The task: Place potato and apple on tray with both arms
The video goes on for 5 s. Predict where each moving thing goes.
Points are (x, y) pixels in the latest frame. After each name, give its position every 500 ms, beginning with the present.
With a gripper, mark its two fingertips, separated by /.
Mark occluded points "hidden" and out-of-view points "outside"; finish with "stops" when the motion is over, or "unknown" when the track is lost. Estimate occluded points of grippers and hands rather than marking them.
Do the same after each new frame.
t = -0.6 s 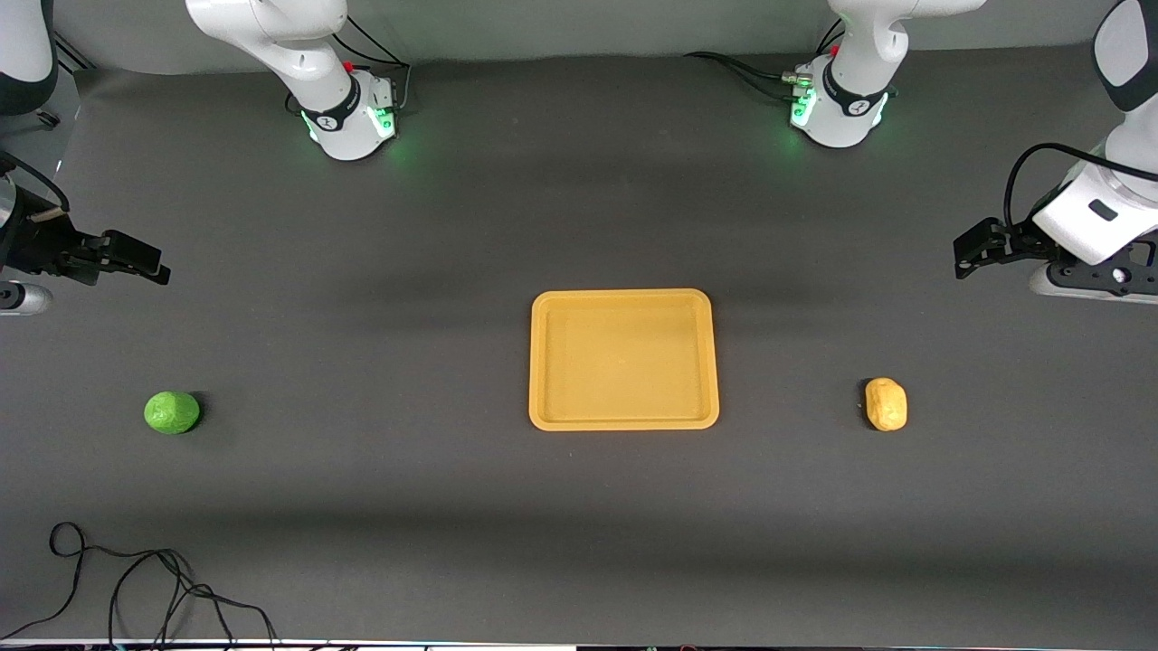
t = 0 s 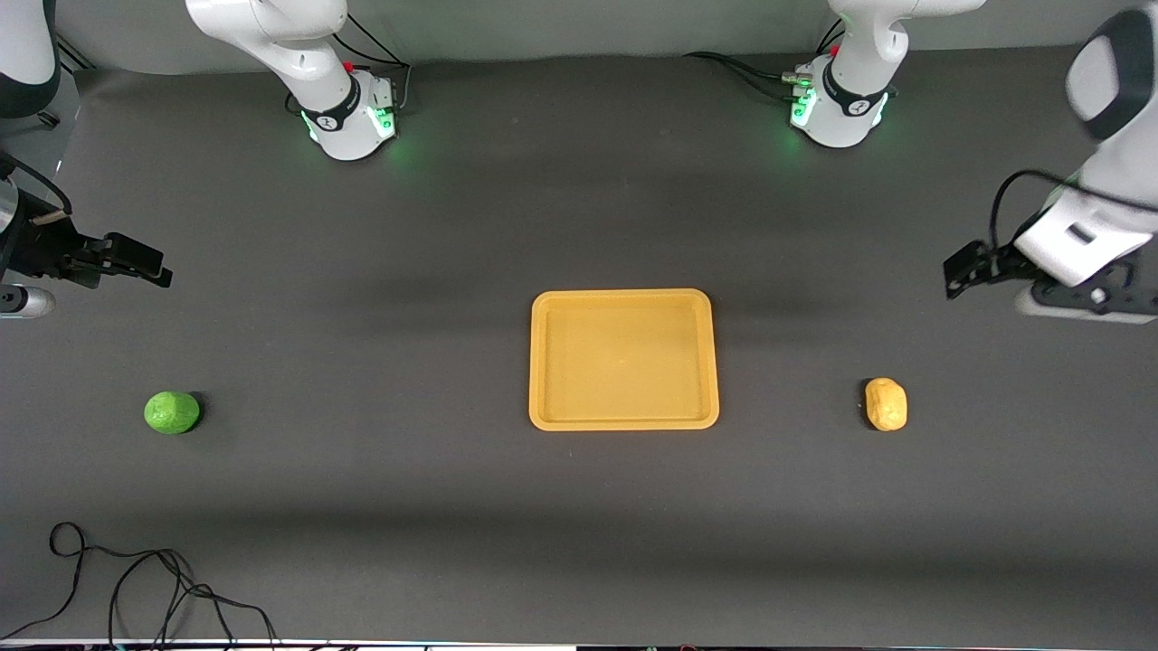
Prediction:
yellow potato: (885, 403) (885, 403) (885, 403) (884, 415) (874, 436) hidden hidden hidden (686, 347) stops
green apple: (172, 412) (172, 412) (172, 412) (172, 412) (172, 412) (172, 412) (171, 413) (168, 418) (144, 416) (117, 368) (207, 320)
robot's left gripper: (951, 292)/(1022, 297) (882, 361)/(938, 370) (880, 390)/(926, 400) (872, 399)/(901, 405) (809, 421)/(839, 421) (670, 357)/(700, 355) (677, 343)/(707, 341) (667, 342)/(714, 339) (719, 349)/(772, 344) (889, 324)/(955, 328) (956, 287)/(1028, 294)
robot's right gripper: (101, 281)/(166, 280) (105, 279)/(169, 278) (73, 326)/(136, 323) outside/(57, 339) (74, 392)/(127, 387) (127, 406)/(173, 401) (142, 408)/(185, 403) (159, 415)/(190, 411) (150, 428)/(182, 422) (77, 357)/(117, 350) (189, 318)/(231, 313)

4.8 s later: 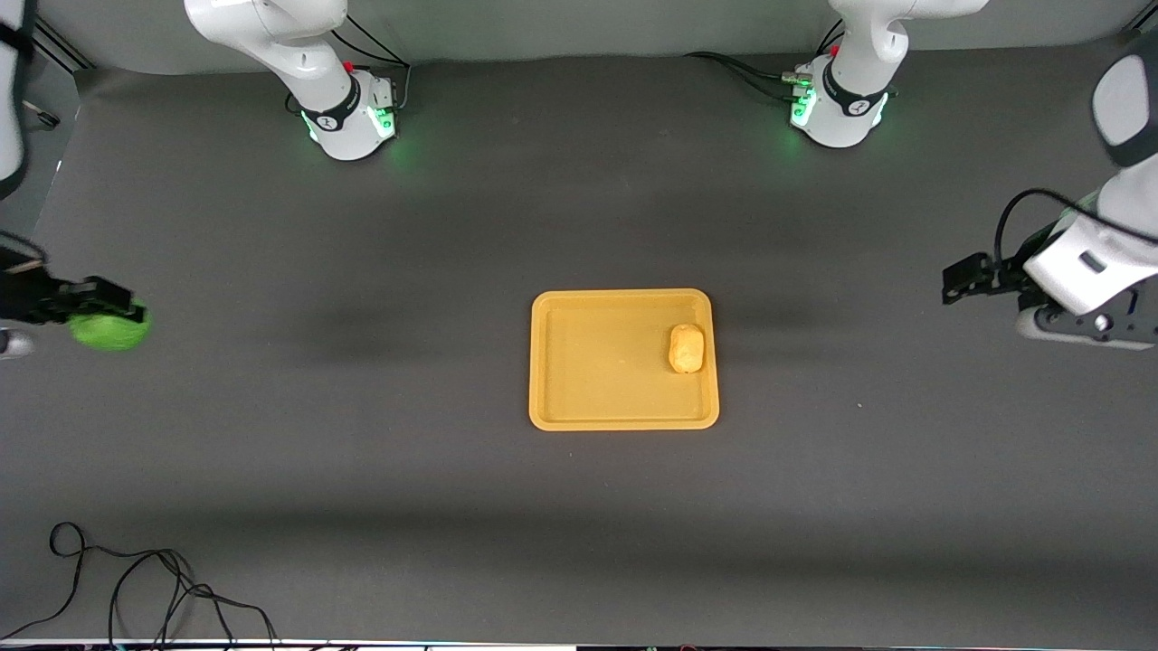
green apple: (110, 324) (309, 317) (508, 310) (632, 320) (625, 349) (621, 354) stops
robot's left gripper: (947, 298)/(1017, 304) (970, 287)/(1045, 293) stops
robot's right gripper: (103, 322)/(144, 316) (311, 311)/(355, 310) (551, 296)/(593, 302) (617, 328)/(652, 335) (607, 349)/(640, 356) (599, 355)/(639, 363) (582, 304)/(639, 316) (458, 247)/(524, 258) (257, 250)/(320, 257) (124, 269)/(185, 272) (108, 270)/(173, 272)

